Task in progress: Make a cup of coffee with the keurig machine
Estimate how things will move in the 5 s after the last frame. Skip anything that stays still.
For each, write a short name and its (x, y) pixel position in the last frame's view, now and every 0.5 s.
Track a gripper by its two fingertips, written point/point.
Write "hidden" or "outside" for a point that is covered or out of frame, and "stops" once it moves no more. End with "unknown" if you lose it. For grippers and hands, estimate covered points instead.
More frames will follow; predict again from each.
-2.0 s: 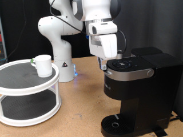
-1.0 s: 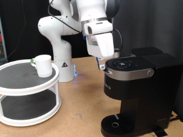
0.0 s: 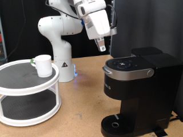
gripper: (101, 61)/(101, 61) (102, 53)/(102, 53) (92, 56)/(92, 56) (90, 54)/(90, 54) (82, 45)/(82, 45) (79, 41)/(79, 41) (71, 36)/(71, 36) (68, 37)/(68, 37) (59, 35)/(59, 35) (51, 31)/(51, 31) (47, 30)/(47, 30)

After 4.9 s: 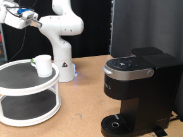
gripper: (48, 30)/(48, 30) (41, 27)/(41, 27) (34, 29)/(34, 29) (31, 30)/(31, 30) (32, 35)/(32, 35) (33, 43)/(33, 43) (32, 49)/(32, 49) (31, 53)/(31, 53) (30, 55)/(32, 54) (27, 59)/(36, 56) (28, 65)/(38, 60)

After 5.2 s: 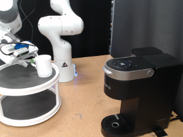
white mug with green-taped handle: (43, 66) (43, 66) (42, 67) (44, 61) (46, 51) (48, 50) (57, 56) (71, 65) (84, 72) (83, 76) (82, 84)
gripper: (28, 66)/(38, 61) (29, 66)/(39, 61) (32, 65)/(38, 62) (35, 63)/(36, 63) (37, 57)/(38, 56) (38, 47)/(39, 46) (42, 49)/(43, 48) (52, 55)/(53, 54) (67, 64)/(67, 63) (75, 68)/(75, 67) (74, 74)/(74, 73)

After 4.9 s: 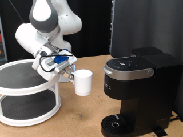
white mug with green-taped handle: (82, 82) (83, 88) (84, 94) (88, 98) (94, 101) (99, 105) (103, 107) (106, 110) (109, 113) (111, 115) (114, 116)
gripper: (74, 72)/(75, 71) (74, 79)/(75, 79) (74, 85)/(75, 84) (75, 90)/(76, 89) (81, 93)/(82, 93) (87, 97)/(88, 96) (92, 100)/(93, 99) (96, 102)/(96, 101) (98, 105)/(99, 104) (101, 108)/(101, 107) (104, 108)/(104, 108)

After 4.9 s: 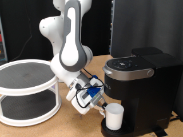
gripper: (103, 109)/(104, 108) (104, 109)/(106, 107) (101, 112)/(107, 104) (101, 104)/(108, 94) (96, 93)/(103, 82) (94, 88)/(100, 78) (91, 74)/(97, 64) (87, 55)/(95, 46) (83, 45)/(92, 37) (98, 42)/(104, 38) (110, 42)/(116, 39)

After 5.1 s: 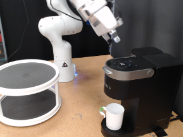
gripper: (111, 42)/(114, 41) (118, 44)/(110, 43) (120, 45)/(107, 44) (128, 40)/(115, 37) (134, 42)/(121, 39) (137, 42)/(123, 39) (135, 46)/(121, 41) (132, 54)/(119, 49) (127, 60)/(122, 58) (123, 64)/(123, 64) (123, 64)/(123, 64)

